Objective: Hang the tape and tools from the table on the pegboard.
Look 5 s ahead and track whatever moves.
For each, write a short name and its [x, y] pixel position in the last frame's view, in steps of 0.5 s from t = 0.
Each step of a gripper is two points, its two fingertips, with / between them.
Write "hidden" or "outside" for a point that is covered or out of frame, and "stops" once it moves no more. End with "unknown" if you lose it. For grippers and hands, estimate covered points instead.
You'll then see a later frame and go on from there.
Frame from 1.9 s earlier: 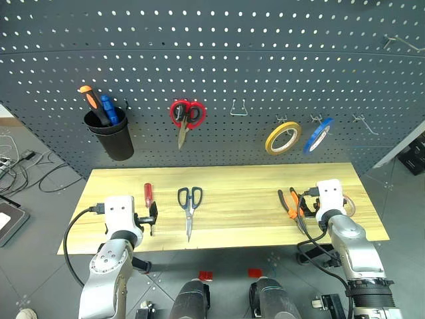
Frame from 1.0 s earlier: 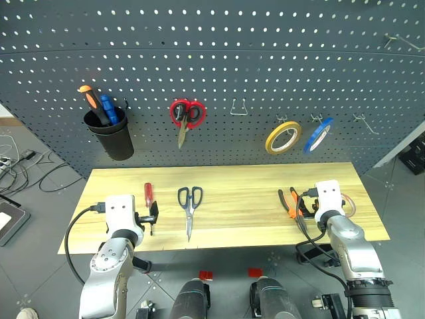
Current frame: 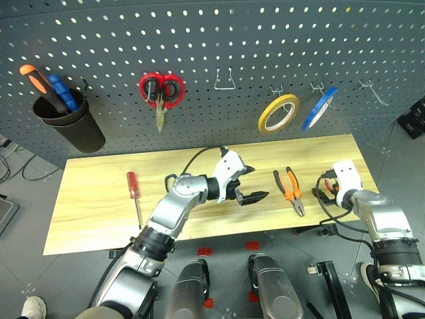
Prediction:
red tape roll: [339, 183] [341, 180] [344, 178] [351, 169] [357, 143] [363, 116] [356, 114] [355, 110] [357, 105] [373, 94] [375, 95]
blue-handled scissors: [178, 197] [178, 194] [178, 191] [176, 192] [175, 199] [175, 206] [174, 205] [175, 203] [175, 200] [174, 191] [175, 190]
red-handled screwdriver: [135, 197] [134, 195] [133, 192] [131, 193] [132, 200] [133, 207] [131, 206] [131, 205] [130, 202] [128, 195] [129, 193]
left gripper: [255, 169]/[270, 193] [264, 168]/[276, 193] [272, 166]/[283, 193] [275, 159]/[287, 187] [275, 144]/[290, 170] [274, 130]/[294, 154] [261, 151]/[279, 176] [244, 177]/[261, 202] [227, 200]/[244, 225] [218, 205]/[236, 231] [219, 203]/[238, 228]
right gripper: [320, 191]/[341, 183] [324, 186]/[340, 180] [328, 181]/[339, 178] [335, 173]/[342, 171] [338, 148]/[345, 146] [342, 122]/[349, 122] [318, 141]/[331, 139] [296, 165]/[315, 160] [278, 183]/[302, 176] [272, 176]/[299, 169] [277, 170]/[297, 166]

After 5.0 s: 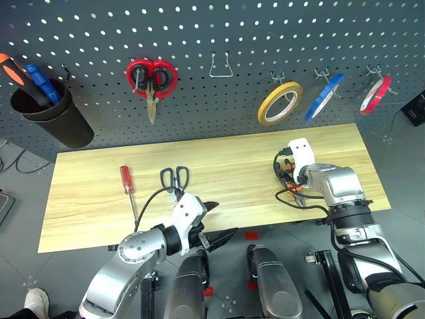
red tape roll: [375, 95] [381, 95] [367, 113] [365, 125] [363, 136] [364, 136] [365, 135] [365, 134] [373, 124] [381, 110] [385, 102]
orange and black pliers: [290, 183] [284, 174] [240, 135] [241, 102] [243, 68] [244, 87] [244, 97] [243, 96] [242, 83] [239, 64] [237, 53]
blue-handled scissors: [175, 190] [176, 189] [180, 197] [185, 203] [189, 208] [189, 208] [190, 208] [190, 208] [188, 202] [184, 193] [181, 188]
red-handled screwdriver: [129, 193] [129, 191] [136, 197] [142, 202] [149, 206] [149, 206] [149, 206] [151, 206] [147, 200] [140, 193] [136, 188]
left gripper: [219, 203]/[238, 228] [214, 195]/[234, 217] [194, 177]/[223, 197] [184, 148]/[215, 164] [173, 118]/[207, 131] [178, 118]/[211, 132] [174, 129]/[206, 142] [166, 148]/[198, 157] [155, 173]/[190, 175] [158, 191]/[193, 191] [165, 201]/[191, 200]
right gripper: [277, 170]/[297, 166] [262, 156]/[280, 150] [228, 107]/[248, 111] [229, 80]/[252, 79] [230, 53]/[256, 47] [231, 74]/[256, 67] [227, 100]/[257, 86] [229, 140]/[248, 115] [232, 184]/[243, 154] [235, 204]/[240, 172] [236, 215]/[237, 181]

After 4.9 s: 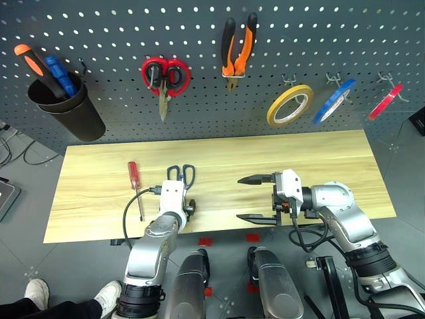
red tape roll: [385, 102] [385, 102] [388, 102] [373, 118] [364, 127] [360, 129] [359, 129] [360, 129] [368, 119] [378, 106] [382, 99]
orange and black pliers: [237, 53] [237, 53] [238, 53] [239, 74] [239, 88] [237, 91] [237, 92] [237, 92] [237, 78] [236, 59] [233, 51]
blue-handled scissors: [181, 188] [181, 188] [182, 187] [177, 147] [171, 128] [171, 132] [173, 133] [175, 125] [171, 110] [165, 96] [163, 91]
red-handled screwdriver: [136, 188] [136, 188] [136, 188] [139, 196] hidden hidden hidden [145, 205] [140, 199] [140, 183] [145, 167]
left gripper: [161, 201]/[193, 200] [178, 201]/[183, 202] [175, 201]/[179, 203] [161, 165]/[167, 166] [153, 148]/[160, 150] [156, 152]/[162, 154] [151, 166]/[165, 168] [132, 189]/[165, 192] [111, 193]/[149, 195] [101, 179]/[137, 181] [111, 166]/[141, 163]
right gripper: [236, 215]/[237, 181] [235, 213]/[236, 179] [237, 203]/[240, 169] [230, 159]/[241, 127] [228, 140]/[243, 108] [230, 138]/[245, 107] [229, 147]/[244, 116] [226, 169]/[238, 137] [213, 182]/[223, 149] [201, 185]/[209, 152] [198, 182]/[207, 150]

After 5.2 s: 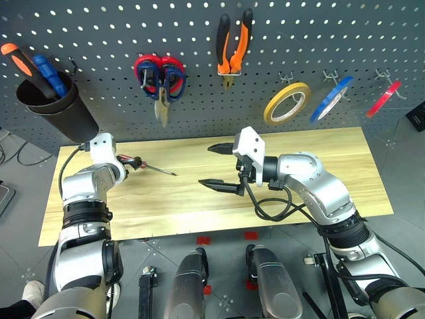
red tape roll: [383, 98] [383, 97] [382, 96] [382, 96] [383, 97] [380, 96] [379, 95] [380, 96] [382, 97] [381, 100] [364, 119]
orange and black pliers: [232, 49] [230, 47] [230, 47] [230, 47] [231, 47] [228, 47] [228, 47] [229, 47] [230, 47] [234, 50] [234, 79]
blue-handled scissors: [161, 90] [153, 88] [154, 88] [159, 89] [159, 89] [157, 89] [157, 89] [157, 89] [156, 89] [159, 88] [172, 110]
red-handled screwdriver: [144, 165] [146, 171] [136, 192] [126, 203] [119, 205] [117, 204] [118, 204] [121, 204] [131, 204] [148, 193] [136, 156]
left gripper: [113, 166]/[139, 159] [121, 171]/[131, 159] [118, 175]/[126, 169] [118, 171]/[131, 171] [112, 169]/[143, 173] [110, 180]/[145, 185] [109, 190]/[144, 195] [113, 191]/[142, 197] [128, 192]/[145, 197] [152, 184]/[161, 189] [136, 147]/[144, 149]
right gripper: [198, 181]/[207, 149] [198, 179]/[208, 148] [198, 177]/[208, 146] [197, 172]/[209, 142] [198, 170]/[209, 140] [197, 170]/[209, 140] [195, 172]/[206, 140] [193, 175]/[203, 141] [196, 175]/[206, 142] [207, 161]/[220, 129] [213, 126]/[234, 100]

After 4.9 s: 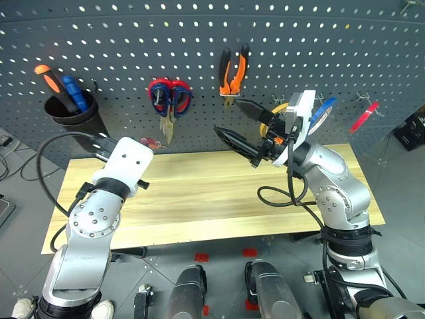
red tape roll: [364, 117] [363, 130] [363, 128] [367, 125] [372, 121] [377, 119] [376, 115] [380, 110] [389, 103] [388, 95] [387, 87]
orange and black pliers: [232, 76] [240, 90] [240, 88] [242, 82] [243, 75] [246, 72] [242, 68] [240, 62] [240, 50] [232, 43] [224, 37]
blue-handled scissors: [169, 108] [184, 118] [183, 116] [181, 111] [178, 105] [182, 102] [174, 99] [170, 96] [167, 87] [157, 84] [146, 81]
red-handled screwdriver: [136, 156] hidden [120, 193] [117, 191] [113, 188] [112, 185] [110, 185] [108, 184] [105, 180] [103, 185] [102, 189]
left gripper: [138, 144]/[146, 146] [129, 159]/[137, 161] [112, 188]/[128, 190] [95, 194]/[109, 195] [78, 193]/[88, 194] [52, 198]/[79, 184] [54, 190]/[88, 175] [61, 177]/[98, 177] [74, 174]/[100, 184] [82, 180]/[101, 189] [89, 186]/[101, 193]
right gripper: [214, 126]/[234, 101] [212, 123]/[233, 98] [212, 136]/[229, 109] [207, 147]/[222, 118] [202, 158]/[213, 126] [200, 162]/[211, 129] [202, 162]/[212, 130] [202, 160]/[214, 130] [205, 161]/[218, 133] [208, 160]/[222, 133] [211, 159]/[225, 133]

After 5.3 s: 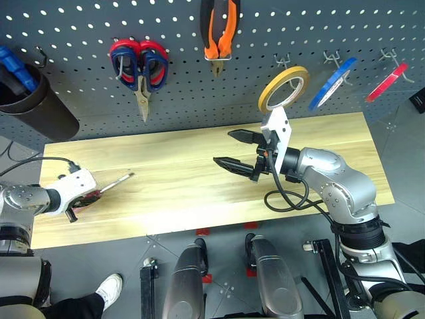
red tape roll: [386, 82] [387, 82] [386, 81] [387, 81] [389, 83] [390, 85] [389, 84] [389, 84] [390, 84] [393, 86] [396, 87]
orange and black pliers: [219, 33] [218, 32] [217, 32] [218, 32] [222, 33] [226, 34] [224, 33] [224, 33] [225, 33] [228, 33] [232, 33]
blue-handled scissors: [140, 79] [139, 79] [138, 79] [138, 79] [142, 79] [147, 78] [145, 78] [146, 78] [146, 78] [149, 77] [152, 77]
red-handled screwdriver: [101, 192] [140, 180] [147, 177] [147, 177] [148, 176] [150, 174] [148, 175] stops
left gripper: [93, 189]/[101, 196] [135, 175]/[135, 183] [149, 166]/[144, 190] [158, 162]/[162, 189] [161, 165]/[179, 182] [163, 170]/[195, 176] [155, 182]/[173, 174] [152, 185]/[161, 181] [145, 180]/[159, 179] [138, 169]/[162, 173] [131, 159]/[164, 166]
right gripper: [213, 158]/[227, 133] [212, 155]/[227, 131] [212, 153]/[228, 129] [212, 152]/[227, 128] [216, 165]/[227, 136] [221, 182]/[226, 146] [222, 183]/[225, 147] [221, 179]/[225, 144] [219, 177]/[225, 141] [218, 175]/[224, 140] [217, 174]/[224, 139]

